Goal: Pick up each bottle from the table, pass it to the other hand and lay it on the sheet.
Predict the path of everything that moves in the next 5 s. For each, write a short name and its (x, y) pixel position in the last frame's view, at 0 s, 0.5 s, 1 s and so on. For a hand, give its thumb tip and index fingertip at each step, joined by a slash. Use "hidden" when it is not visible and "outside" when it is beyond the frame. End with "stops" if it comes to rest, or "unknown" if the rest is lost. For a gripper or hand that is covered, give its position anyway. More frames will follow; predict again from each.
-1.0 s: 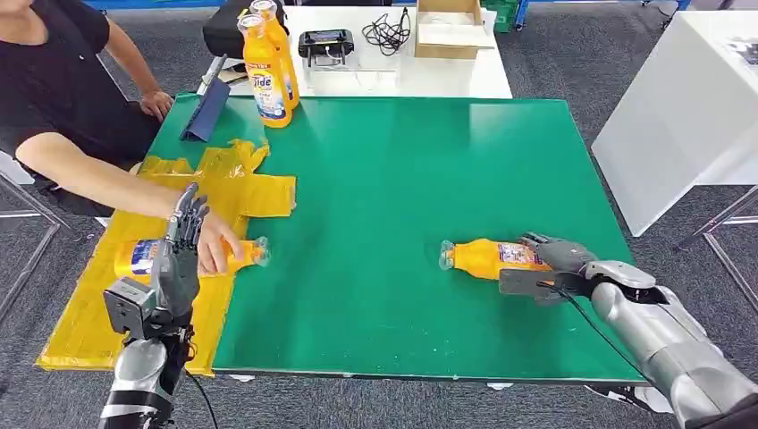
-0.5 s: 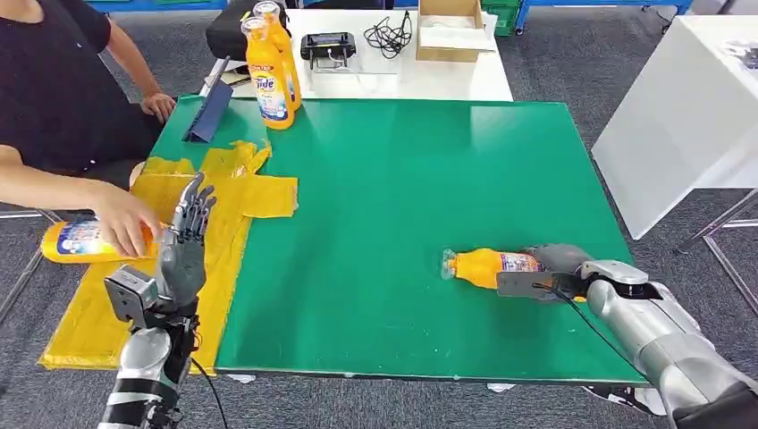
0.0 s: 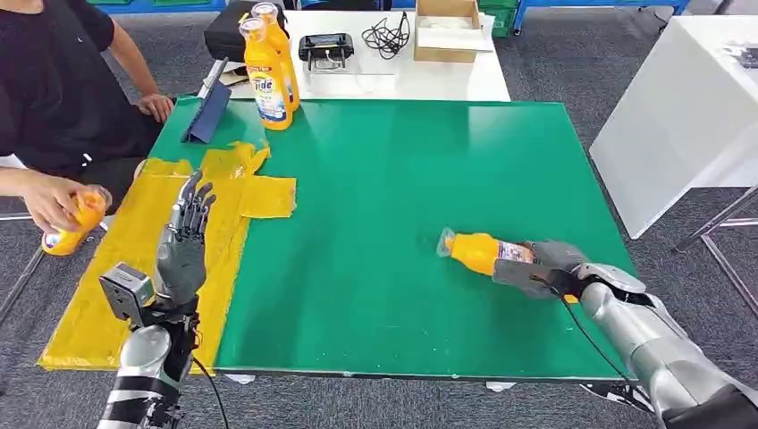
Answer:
orange detergent bottle: (512, 263) (432, 209) (315, 197) (256, 218) (232, 238) (235, 250) (238, 261) (245, 265) (255, 270) (246, 275) (241, 278)
orange detergent bottle: (75, 220) (196, 118) (262, 96) stops
left robot hand: (166, 230)/(198, 171) (174, 241)/(212, 175) (182, 246)/(229, 178) (230, 261)/(240, 180) (258, 276)/(244, 180) (262, 288)/(246, 189) (265, 296)/(259, 224) (276, 294)/(265, 235) (288, 300)/(274, 238) (281, 305)/(270, 242) (277, 299)/(260, 243)
right robot hand: (519, 282)/(521, 244) (434, 244)/(444, 192) (327, 240)/(339, 177) (280, 265)/(285, 200) (258, 288)/(262, 222) (259, 298)/(264, 236) (258, 305)/(263, 244) (269, 309)/(268, 247) (278, 315)/(277, 249) (274, 318)/(282, 238) (286, 311)/(292, 230)
human hand on the left: (95, 193)/(79, 217) (174, 83)/(190, 96) (237, 64)/(261, 69) (193, 61)/(207, 56) (161, 113)/(161, 122) (159, 125)/(157, 140) stops

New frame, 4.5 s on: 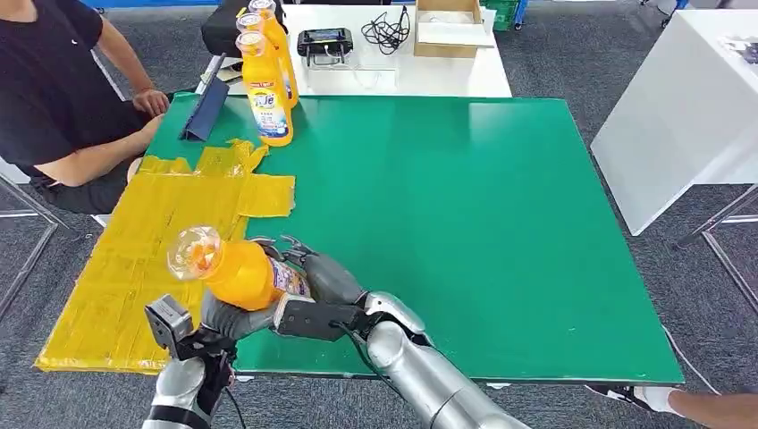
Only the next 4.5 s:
orange detergent bottle: (246, 275) (241, 278) (236, 280) (231, 277) (235, 274) (233, 275) (234, 268) (237, 253) (242, 233) (246, 213)
left robot hand: (281, 305)/(270, 242) (277, 299)/(260, 243) (273, 294)/(249, 244) (267, 291)/(237, 244) (258, 294)/(238, 242) (247, 298)/(247, 243) (250, 292)/(252, 230) (244, 286)/(246, 217) (231, 280)/(233, 203) (219, 275)/(220, 190)
right robot hand: (274, 318)/(282, 238) (286, 311)/(292, 230) (298, 304)/(303, 222) (317, 294)/(325, 210) (341, 285)/(352, 202) (339, 281)/(350, 196) (341, 285)/(352, 201) (358, 285)/(368, 200) (383, 282)/(392, 195) (409, 280)/(417, 190)
human hand on the left: (163, 116)/(160, 133) (162, 119)/(158, 135) (161, 123)/(156, 138) (160, 125)/(155, 140) (158, 130)/(153, 144) (157, 135)/(151, 149) (158, 138)/(151, 151) (176, 141)/(173, 154) (204, 145)/(209, 159) (232, 149)/(245, 164)

